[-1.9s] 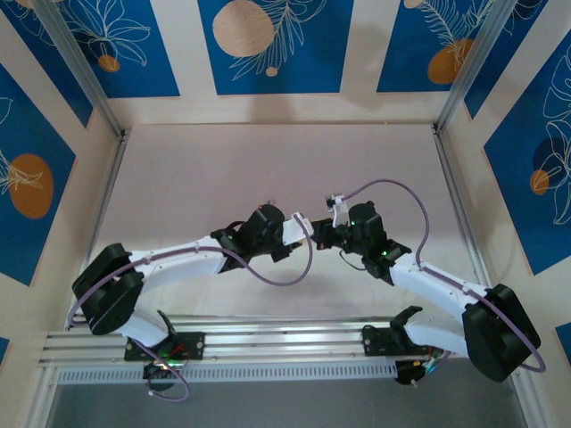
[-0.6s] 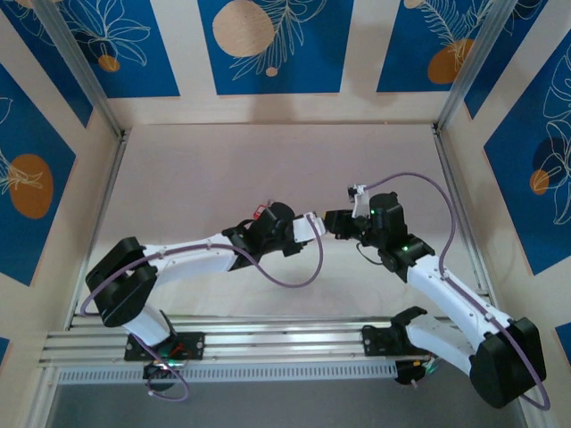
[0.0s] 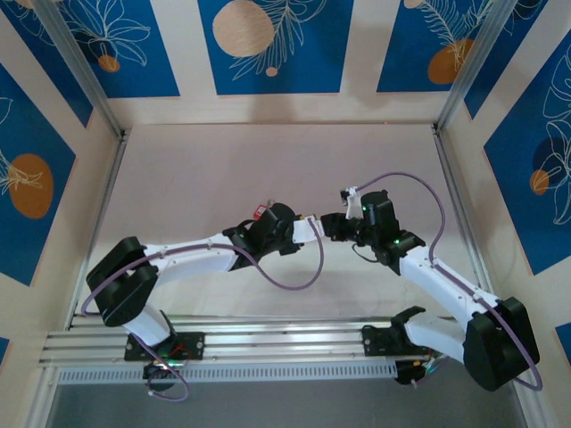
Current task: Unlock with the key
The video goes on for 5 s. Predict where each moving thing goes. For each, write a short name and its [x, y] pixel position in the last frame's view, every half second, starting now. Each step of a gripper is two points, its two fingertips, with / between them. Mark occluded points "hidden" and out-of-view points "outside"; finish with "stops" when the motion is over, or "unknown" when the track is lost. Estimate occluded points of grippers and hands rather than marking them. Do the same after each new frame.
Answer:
brass padlock: hidden hidden hidden [305, 226] [304, 227] [304, 228] [310, 229] [313, 230] stops
small silver key: hidden hidden hidden hidden [315, 224] [314, 224] [320, 226] [323, 227] stops
robot's right gripper: [319, 221]/[323, 221] [316, 220]/[319, 220] [316, 219]/[317, 219] [314, 220]/[315, 220] [312, 219]/[313, 219] [311, 219]/[313, 220] [314, 216]/[318, 218] [322, 208]/[327, 210] [326, 214]/[330, 217] [325, 221]/[329, 223] [323, 226]/[327, 228]

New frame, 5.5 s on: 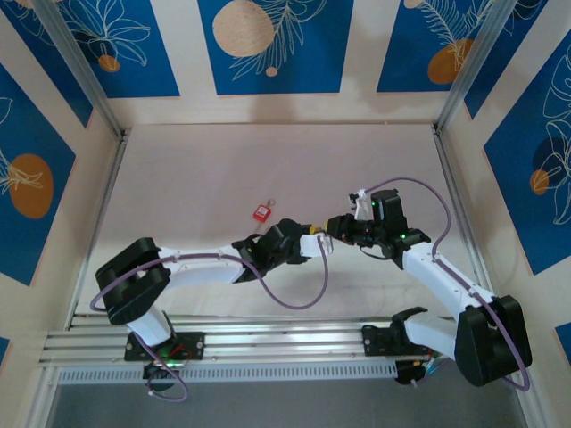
robot's left gripper: [313, 230]/[314, 236] [312, 230]/[313, 235] [308, 226]/[309, 230] [310, 222]/[310, 227] [312, 220]/[314, 225] [317, 226]/[318, 231] [318, 227]/[320, 232] [317, 230]/[319, 237] [317, 232]/[319, 239] [317, 231]/[319, 240] [306, 220]/[312, 241]
robot's right gripper: [324, 227]/[326, 229] [323, 227]/[324, 228] [319, 224]/[319, 224] [319, 221]/[321, 222] [324, 217]/[331, 219] [334, 225]/[344, 226] [330, 231]/[339, 232] [321, 232]/[328, 231] [317, 232]/[323, 231] [320, 231]/[322, 231] [323, 225]/[325, 225]

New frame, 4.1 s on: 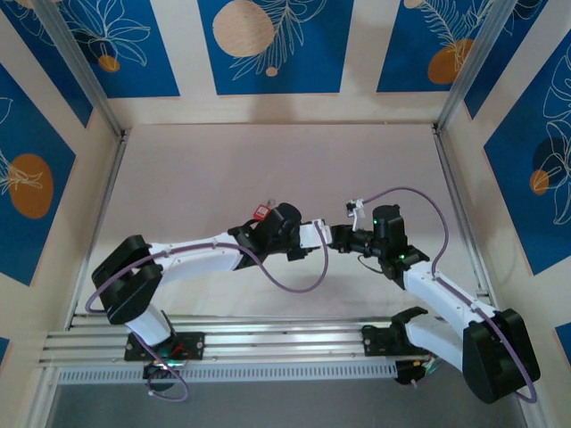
robot's left gripper: [317, 232]/[319, 239] [316, 229]/[319, 241] [303, 219]/[308, 238] [301, 224]/[305, 235] [303, 225]/[303, 225] [296, 222]/[300, 231] [284, 221]/[291, 234] [274, 215]/[282, 226] stops
robot's right gripper: [318, 232]/[323, 231] [319, 232]/[322, 232] [322, 223]/[324, 223] [321, 225]/[322, 225] [317, 225]/[318, 225] [316, 228]/[317, 228] [315, 231]/[317, 231] [303, 223]/[305, 224] [299, 226]/[301, 226] [296, 232]/[298, 232] [297, 239]/[299, 239]

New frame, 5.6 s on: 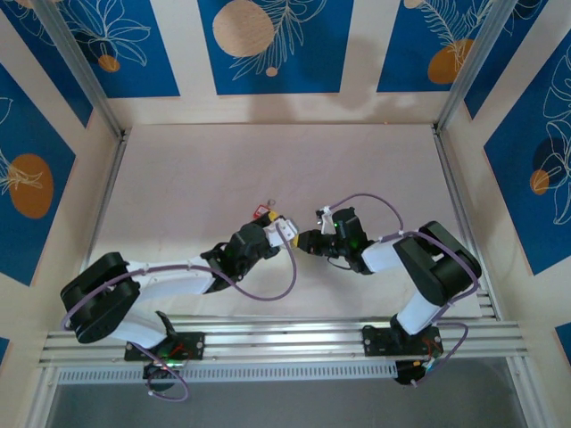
robot's left gripper: [275, 215]/[283, 225] [276, 215]/[284, 225] [276, 215]/[284, 226] [271, 211]/[282, 224] [242, 198]/[273, 220] [212, 198]/[245, 212] [165, 207]/[198, 210] [166, 207]/[198, 209] stops
robot's right gripper: [296, 240]/[298, 241] [299, 244]/[301, 245] [296, 241]/[304, 245] [311, 243]/[321, 247] [313, 205]/[339, 200] [325, 194]/[357, 183] [351, 192]/[382, 184] [354, 200]/[384, 194] [354, 206]/[383, 201] [361, 195]/[390, 193] [359, 197]/[388, 195]

